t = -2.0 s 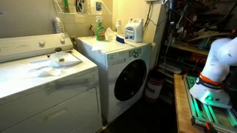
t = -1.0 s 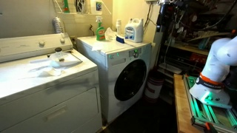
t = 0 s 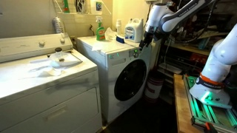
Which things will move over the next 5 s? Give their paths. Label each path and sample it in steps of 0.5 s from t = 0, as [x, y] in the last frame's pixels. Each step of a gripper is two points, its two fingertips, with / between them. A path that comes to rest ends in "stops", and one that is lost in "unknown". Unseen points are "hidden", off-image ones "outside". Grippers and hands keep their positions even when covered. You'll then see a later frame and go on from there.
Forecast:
gripper: [146, 47]/[141, 50] [146, 47]/[140, 50] [144, 49]/[140, 51] [140, 51]/[140, 52] [137, 53]/[137, 53] [136, 54]/[136, 54] [135, 53]/[135, 53] [135, 53]/[135, 53] [136, 52]/[136, 52] [143, 54]/[142, 54] [146, 54]/[145, 54]

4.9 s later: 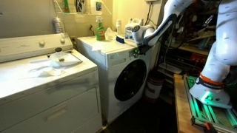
gripper: [145, 54]/[144, 54] [145, 54]/[145, 54] [139, 57]/[139, 57] [137, 58]/[137, 58] [136, 57]/[136, 57] [136, 57]/[136, 57] [138, 55]/[137, 57] [143, 51]/[139, 54] [142, 52]/[137, 56] [141, 53]/[135, 56] [139, 55]/[135, 57]

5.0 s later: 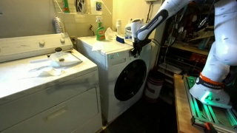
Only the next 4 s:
gripper: [139, 55]/[135, 57] [139, 55]/[136, 57] [139, 55]/[135, 57] [139, 56]/[135, 56] [139, 56]/[135, 56] [140, 55]/[134, 55] [143, 50]/[138, 52] [149, 45]/[143, 46] [152, 37]/[146, 38]

